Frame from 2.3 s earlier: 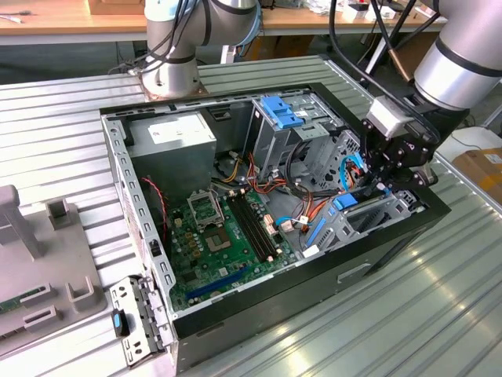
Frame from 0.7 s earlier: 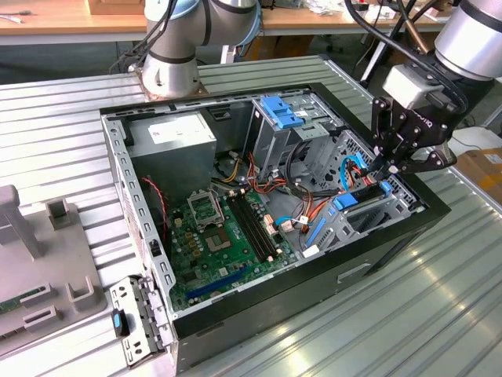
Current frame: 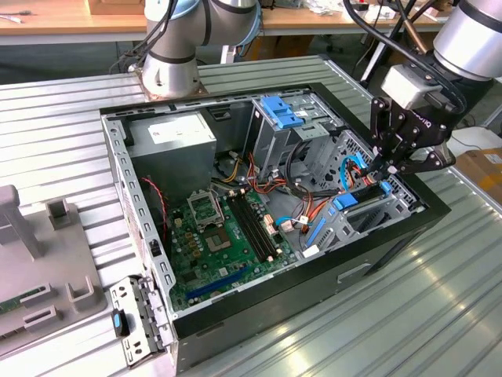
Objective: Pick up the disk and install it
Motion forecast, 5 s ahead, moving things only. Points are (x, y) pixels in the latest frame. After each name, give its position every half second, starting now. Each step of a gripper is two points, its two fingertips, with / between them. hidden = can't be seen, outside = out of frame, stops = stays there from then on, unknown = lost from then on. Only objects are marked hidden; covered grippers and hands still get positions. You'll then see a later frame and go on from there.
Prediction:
gripper: (376, 168)/(383, 175) (376, 168)/(382, 175) (376, 168)/(382, 175) (372, 165)/(378, 172) (373, 163)/(379, 170) (371, 164)/(377, 171) (368, 163)/(374, 170) (369, 165)/(375, 172) (369, 165)/(375, 172) (369, 165)/(375, 172) (364, 163)/(370, 170)

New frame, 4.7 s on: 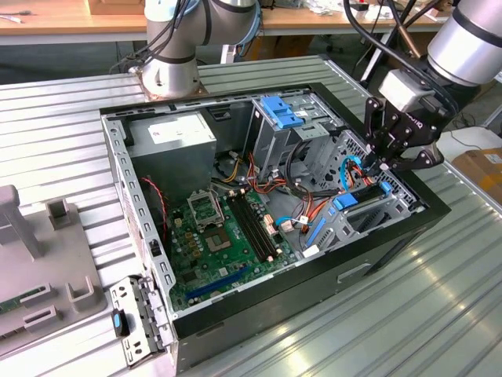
gripper: (368, 165)/(374, 172) (364, 162)/(370, 169) (365, 164)/(368, 168) (365, 164)/(368, 167) (368, 167)/(370, 170) (371, 170)/(373, 173) (372, 174)/(375, 177) (372, 176)/(374, 179) (372, 178)/(374, 181) stops

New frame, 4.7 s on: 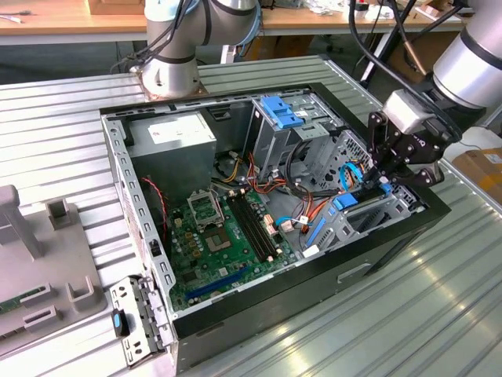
gripper: (371, 180)/(373, 183) (370, 182)/(373, 185) (371, 184)/(373, 187) (371, 185)/(373, 188) (371, 185)/(373, 188) (369, 184)/(374, 190) (369, 180)/(377, 191) (375, 171)/(383, 182) (376, 168)/(384, 179) (372, 169)/(379, 180) (368, 163)/(376, 174)

